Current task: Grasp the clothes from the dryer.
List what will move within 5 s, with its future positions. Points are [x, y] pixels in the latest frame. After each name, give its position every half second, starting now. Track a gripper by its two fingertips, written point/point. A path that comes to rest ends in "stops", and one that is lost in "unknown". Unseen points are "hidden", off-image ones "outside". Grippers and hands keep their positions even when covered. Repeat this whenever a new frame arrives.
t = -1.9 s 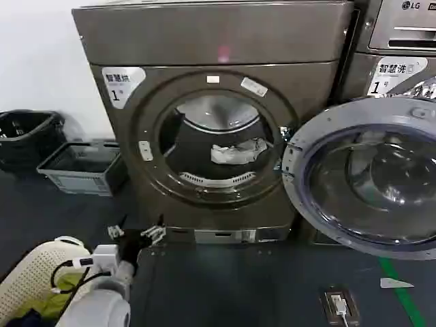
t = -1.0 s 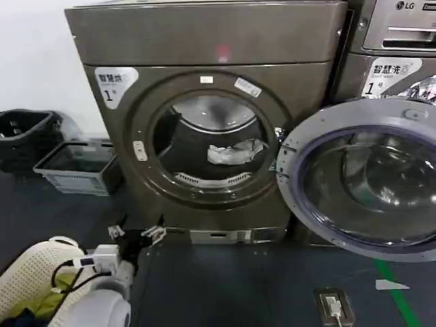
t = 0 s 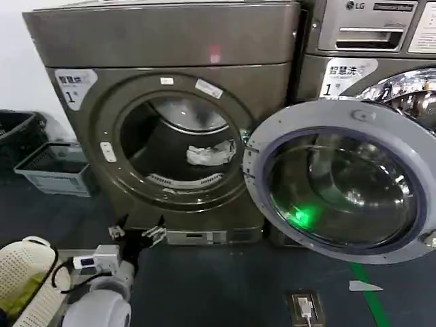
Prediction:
light grey cloth: [211, 153] [209, 154] [207, 155] [206, 159] [205, 164] [205, 170] [204, 177] [204, 183] [201, 191] [197, 199] [195, 205]
robot's left gripper: [133, 212]/[161, 212] [133, 212]/[161, 212] [133, 212]/[161, 212] [136, 212]/[163, 213] [135, 213]/[162, 213] [135, 215]/[162, 215] [136, 216]/[163, 217] [135, 216]/[163, 216] [136, 216]/[163, 217] [137, 217]/[164, 217] [145, 214]/[171, 215]

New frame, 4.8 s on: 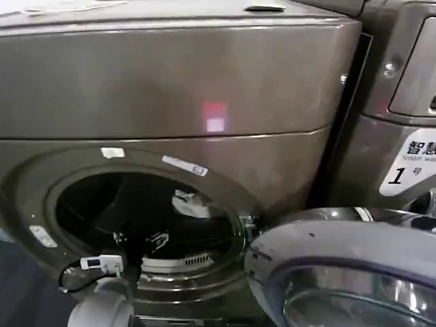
robot's left gripper: [141, 215]/[168, 216] [148, 207]/[173, 209] [157, 195]/[179, 196] [166, 185]/[186, 186] [173, 167]/[191, 173] [185, 154]/[193, 171] [195, 176]/[194, 194] [190, 189]/[186, 207] [194, 191]/[191, 209] [194, 208]/[194, 208] [195, 210]/[195, 210]

